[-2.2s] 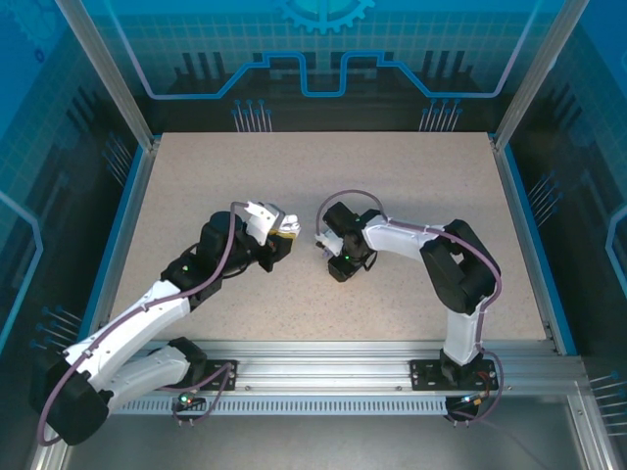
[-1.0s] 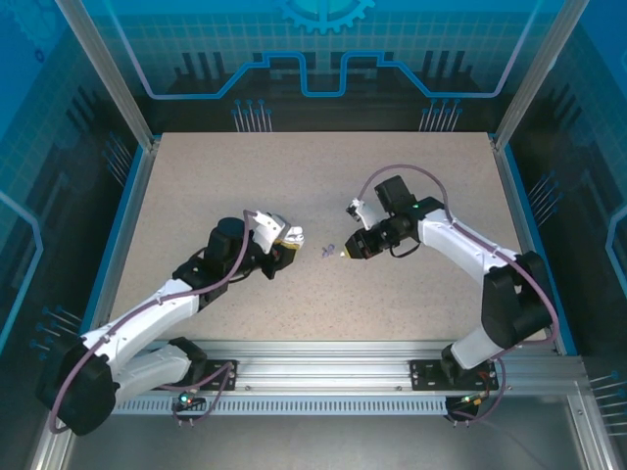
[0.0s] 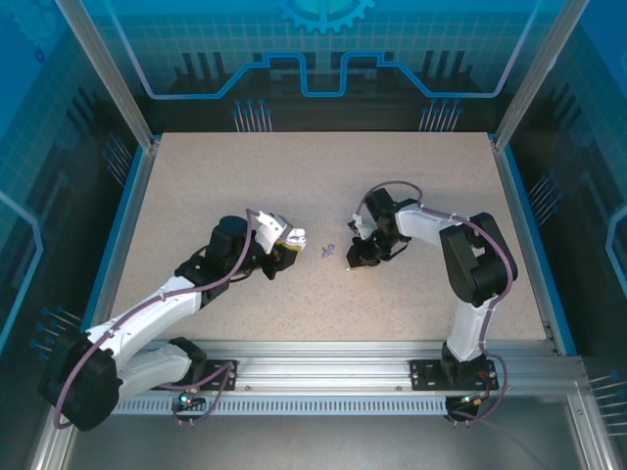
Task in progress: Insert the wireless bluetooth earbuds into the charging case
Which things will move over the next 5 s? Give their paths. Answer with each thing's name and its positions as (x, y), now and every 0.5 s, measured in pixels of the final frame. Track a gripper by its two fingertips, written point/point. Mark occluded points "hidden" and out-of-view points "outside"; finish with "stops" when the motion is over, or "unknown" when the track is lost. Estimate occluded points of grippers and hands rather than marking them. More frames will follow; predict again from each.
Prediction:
white charging case: (294, 238) (294, 239) (293, 238) (292, 237) (290, 236) (289, 235) (293, 231) (298, 227) (304, 222) stops
robot's left gripper: (294, 244)/(298, 249) (293, 245)/(298, 250) (293, 245)/(297, 249) (291, 243)/(296, 248) (290, 242)/(295, 247) (289, 242)/(294, 247) (289, 242)/(294, 247) (291, 241)/(295, 246) (301, 230)/(305, 235) (317, 222)/(321, 228) (319, 219)/(323, 225)
robot's right gripper: (350, 267)/(353, 267) (345, 260)/(357, 261) (349, 254)/(362, 250) (344, 261)/(356, 253) (346, 265)/(358, 257) (347, 263)/(358, 257) (351, 260)/(356, 257) (353, 250)/(356, 249) (346, 216)/(348, 216) (319, 215)/(320, 215) (312, 212)/(313, 212)

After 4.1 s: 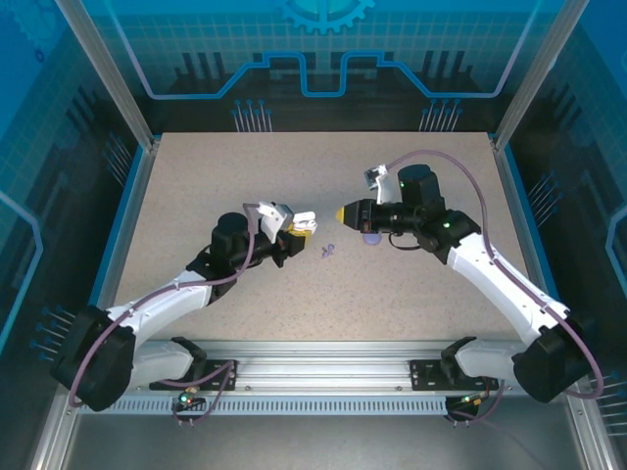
robot's left gripper: (305, 228)/(309, 233) (319, 221)/(323, 227) (319, 219)/(323, 225) (317, 218)/(321, 225) (316, 217)/(320, 223) (316, 217)/(320, 223) (316, 219)/(320, 226) (316, 228)/(320, 234) stops
robot's right gripper: (340, 215)/(342, 215) (315, 214)/(317, 214) (311, 211)/(313, 211) (310, 210)/(311, 210) (309, 212)/(312, 212) (306, 211)/(316, 211) (304, 207)/(316, 205) (314, 213)/(325, 206) (319, 227)/(327, 220) (313, 230)/(322, 223) (311, 232)/(320, 225)

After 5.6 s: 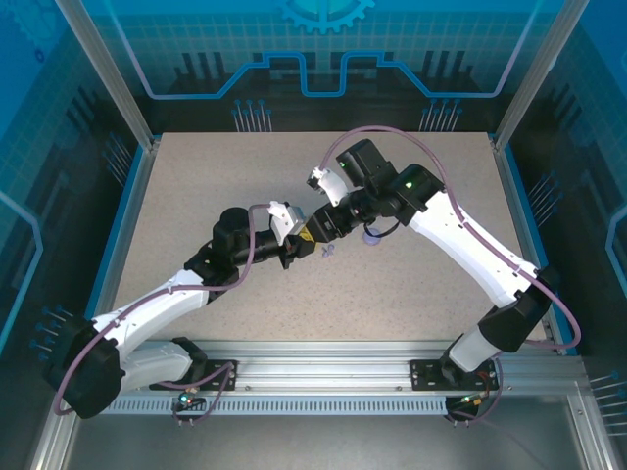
white charging case: (307, 227) (305, 224) (309, 228) (320, 233) (330, 240) (329, 234) (306, 206) (284, 214) (276, 217) hidden (276, 216)
robot's left gripper: (319, 228)/(322, 235) (315, 225)/(319, 231) (315, 225)/(319, 231) (321, 233)/(324, 240) (330, 246)/(331, 253) (335, 241)/(336, 248) (298, 203)/(302, 204) (283, 217)/(288, 215) (270, 225)/(284, 217) (254, 218)/(275, 210) (323, 241)/(339, 236)
robot's right gripper: (310, 233)/(320, 225) (309, 232)/(320, 225) (307, 234)/(319, 227) (349, 208)/(365, 202) (345, 224)/(358, 221) (338, 226)/(349, 221) (363, 220)/(379, 216) (371, 225)/(388, 222) (372, 229)/(390, 225) (375, 231)/(393, 230) (379, 232)/(389, 234)

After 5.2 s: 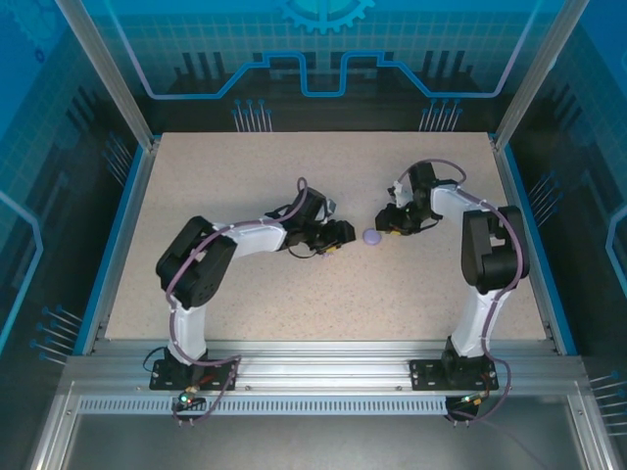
round purple charging case: (371, 236) (371, 236) (371, 236) (371, 236) (373, 236) (364, 223) (349, 202) (346, 200) (350, 208) (347, 208) (345, 208)
robot's left gripper: (340, 246)/(354, 240) (358, 245)/(369, 239) (362, 242)/(371, 236) (363, 242)/(372, 236) (366, 240)/(372, 235) (369, 237)/(372, 235) (344, 205)/(347, 203) (339, 199)/(341, 200) (343, 207)/(344, 208) (342, 206)/(344, 207) (342, 212)/(345, 215)
robot's right gripper: (376, 229)/(385, 231) (373, 228)/(380, 230) (374, 232)/(381, 234) (377, 232)/(380, 233) (378, 233)/(381, 233) (380, 233)/(385, 234) (388, 204)/(399, 205) (362, 215)/(368, 214) (354, 210)/(358, 207) (353, 207)/(354, 206) (351, 208)/(352, 207)

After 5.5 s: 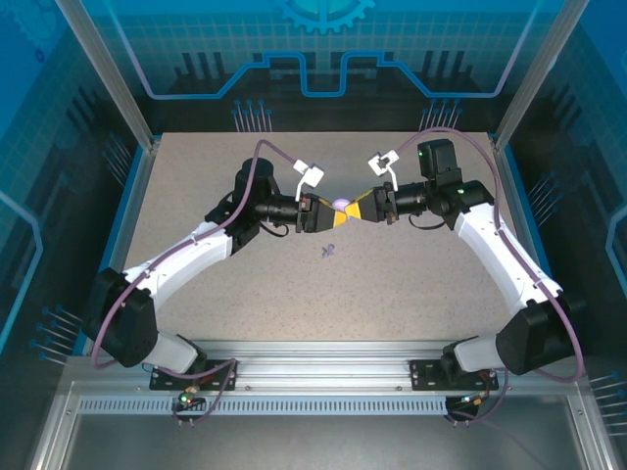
round purple charging case: (342, 209) (342, 210) (337, 220) (333, 230) (332, 234) (332, 236) stops
robot's left gripper: (344, 215)/(346, 218) (343, 216)/(345, 218) (334, 224)/(335, 229) (337, 234)/(337, 240) (336, 239)/(336, 246) (336, 244)/(335, 250) (334, 240)/(334, 246) (335, 240)/(334, 245) (334, 243)/(334, 249) (335, 248)/(335, 254) (338, 240)/(338, 246)
robot's right gripper: (348, 210)/(349, 209) (347, 212)/(350, 208) (348, 220)/(353, 209) (338, 235)/(344, 219) (340, 229)/(349, 214) (352, 208)/(366, 196) (340, 236)/(347, 218) (338, 236)/(347, 218) (340, 230)/(351, 214) (342, 227)/(353, 211) (340, 233)/(349, 215)

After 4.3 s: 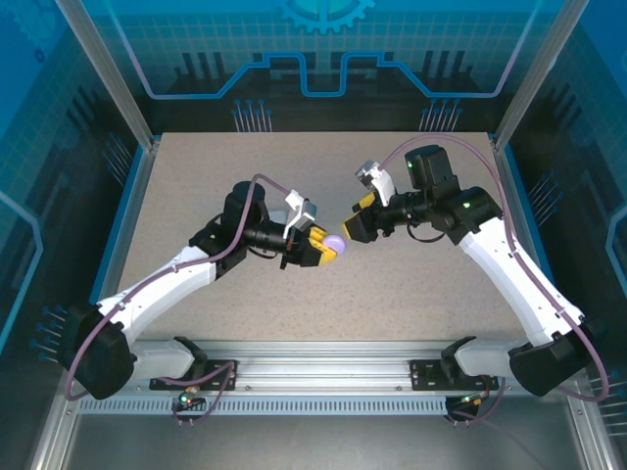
round purple charging case: (333, 245) (335, 240) (333, 237) (331, 234) (332, 237) (331, 237) (316, 252) (305, 250) stops
robot's left gripper: (335, 248)/(335, 254) (337, 243)/(337, 248) (339, 237)/(339, 243) (336, 239)/(335, 245) (335, 245)/(334, 251) (332, 244)/(332, 250) (316, 258)/(317, 264) (306, 255)/(308, 261) (304, 251)/(305, 257) stops
robot's right gripper: (342, 226)/(354, 211) (342, 228)/(352, 212) (339, 237)/(347, 219) (339, 234)/(348, 218) (341, 229)/(351, 214) (344, 224)/(358, 210) (350, 219)/(369, 213) (337, 237)/(351, 234) (326, 241)/(338, 240) (325, 246)/(337, 244) (332, 247)/(341, 246)

